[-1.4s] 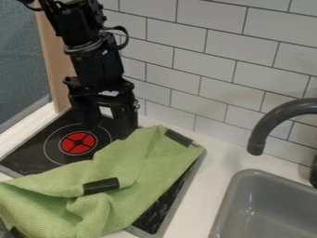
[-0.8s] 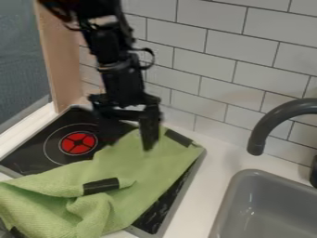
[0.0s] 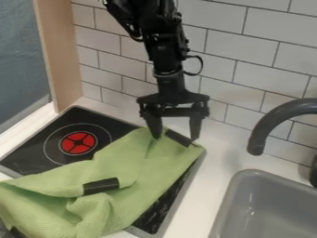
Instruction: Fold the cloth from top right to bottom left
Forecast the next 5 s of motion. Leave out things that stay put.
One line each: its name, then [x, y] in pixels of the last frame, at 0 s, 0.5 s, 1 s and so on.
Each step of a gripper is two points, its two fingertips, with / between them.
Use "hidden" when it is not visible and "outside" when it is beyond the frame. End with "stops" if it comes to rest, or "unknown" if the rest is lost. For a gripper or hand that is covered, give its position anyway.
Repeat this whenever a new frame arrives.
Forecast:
green cloth: [99, 188] [99, 188] [100, 188] [100, 188] [101, 187] [105, 184] [109, 181] [98, 187] [94, 191] [91, 194] [88, 198]
black robot gripper: [157, 139]/[194, 140] [169, 147]/[205, 149] [177, 152]/[209, 155] [183, 152]/[202, 155] [188, 151]/[199, 153] [193, 136]/[203, 138] [184, 119]/[195, 120] [147, 123]/[157, 125] [123, 138]/[139, 140] [102, 156]/[125, 158] [82, 174]/[111, 175]

